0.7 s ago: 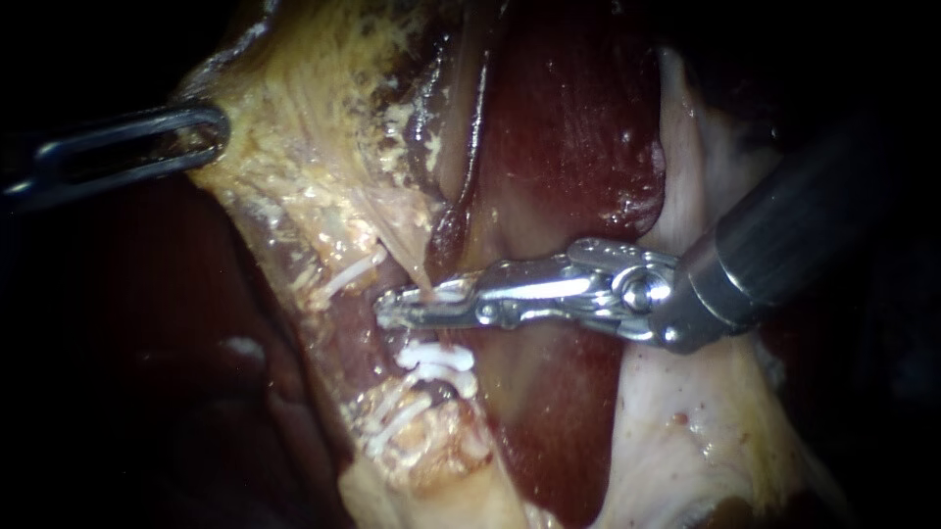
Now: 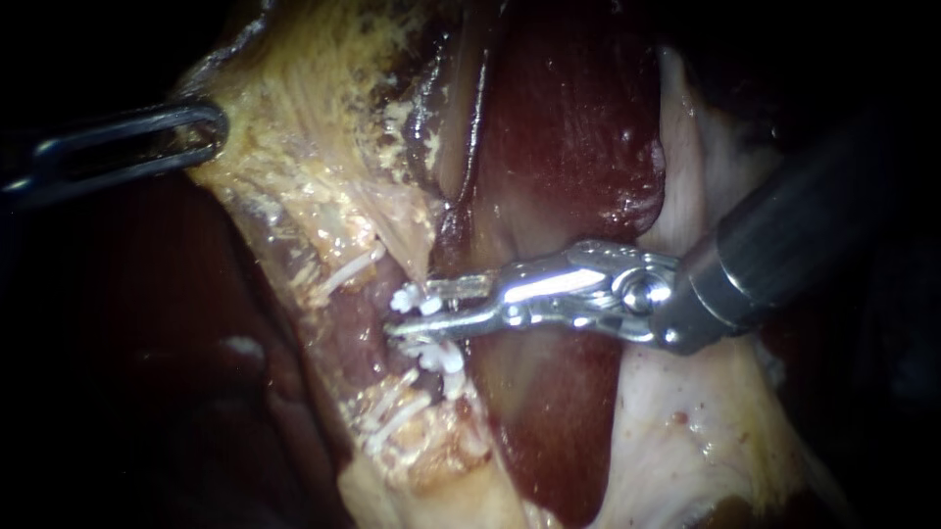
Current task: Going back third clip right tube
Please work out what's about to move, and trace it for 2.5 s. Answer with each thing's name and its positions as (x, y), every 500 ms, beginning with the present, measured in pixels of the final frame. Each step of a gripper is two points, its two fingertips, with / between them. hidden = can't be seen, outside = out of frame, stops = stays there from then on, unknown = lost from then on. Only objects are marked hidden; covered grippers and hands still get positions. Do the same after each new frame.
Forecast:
white surgical clip: (423, 298) (418, 298) (412, 297) (422, 297) (442, 297) (462, 297)
yellowish gallbladder tissue: (335, 126) (338, 126) (340, 126) (357, 128) (385, 132) (412, 135)
left gripper: (225, 116)/(221, 140) (225, 117)/(221, 141) (225, 119)/(221, 142) (257, 125)/(253, 148) (309, 134)/(307, 157) (362, 144)/(360, 166)
right gripper: (403, 291)/(388, 331) (446, 280)/(439, 338) (490, 269)/(490, 345) (517, 258)/(522, 345) (534, 247)/(542, 340) (551, 237)/(562, 335)

